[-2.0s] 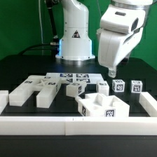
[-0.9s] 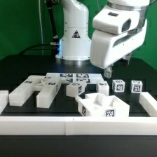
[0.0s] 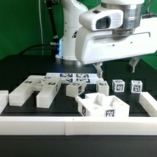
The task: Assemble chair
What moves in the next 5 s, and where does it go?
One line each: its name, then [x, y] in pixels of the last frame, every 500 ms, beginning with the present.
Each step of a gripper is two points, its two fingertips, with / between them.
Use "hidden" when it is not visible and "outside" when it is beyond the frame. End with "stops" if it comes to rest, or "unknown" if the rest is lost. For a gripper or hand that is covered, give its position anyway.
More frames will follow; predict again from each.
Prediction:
white chair seat: [103, 107] [103, 107] [103, 107] [103, 107] [103, 107] [101, 108] [101, 108] [110, 107] [117, 109] [125, 112] [128, 113]
gripper: [104, 77]/[127, 73] [105, 94]/[129, 88] [104, 97]/[127, 91] [105, 106]/[127, 100] [107, 108]/[124, 104] [115, 106]/[116, 106] [115, 106]/[116, 106] [127, 107]/[128, 107] [142, 111]/[144, 111] [144, 114]/[146, 114] [122, 114]/[145, 113]

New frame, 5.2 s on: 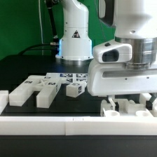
white chair leg: [103, 88] [103, 88] [103, 88] [103, 88] [103, 88] [103, 88] [103, 88] [103, 88] [103, 88] [103, 87] [107, 84]
gripper: [119, 111]/[146, 110] [111, 94]/[138, 91] [101, 83]/[125, 80] [96, 84]/[121, 82] [92, 88]/[115, 85] [93, 87]/[116, 85] [93, 87]/[116, 84] [92, 90]/[114, 88] [91, 92]/[113, 90] [97, 91]/[107, 90] [101, 88]/[111, 86]

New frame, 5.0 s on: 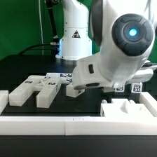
white chair leg: [107, 84] [113, 73] [114, 74] [116, 75] [122, 75] [128, 73] [133, 74] [139, 78] [142, 87] [145, 91] [148, 95]
gripper: [101, 88]/[111, 86] [107, 75]/[118, 73] [109, 76]/[119, 75] [111, 74]/[122, 73] [115, 69]/[127, 68] [118, 70]/[130, 69] [131, 68]/[144, 67] [132, 70]/[146, 68] [135, 78]/[149, 77] [139, 84]/[153, 83] [142, 85]/[156, 84]

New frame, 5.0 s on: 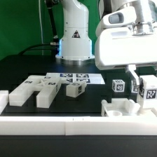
white chair seat: [129, 112] [129, 112] [131, 112] [131, 112] [131, 112] [131, 112] [131, 112] [131, 112] [130, 112] [131, 112] [133, 112]
white chair leg: [148, 95] [148, 98] [151, 99] stops
gripper: [142, 85]/[156, 84] [143, 89]/[156, 88] [145, 90]/outside [138, 91]/outside [134, 85]/outside [134, 85]/outside [138, 91]/outside [133, 95]/outside [139, 94]/outside [142, 93]/[156, 92] [144, 91]/outside

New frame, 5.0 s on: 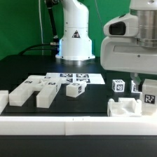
gripper: [144, 91]/outside [147, 90]/outside [145, 89]/outside [139, 89]/outside [138, 93]/outside [138, 95]/outside [143, 95]/outside [146, 95]/outside [146, 94]/outside [145, 93]/outside [146, 92]/outside

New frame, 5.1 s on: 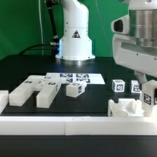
gripper: [147, 92]/outside [150, 91]/outside [146, 89]/outside [142, 90]/outside [142, 93]/outside [142, 94]/outside [149, 94]/outside [148, 94]/outside [146, 93]/outside [145, 93]/outside [146, 92]/[155, 96]

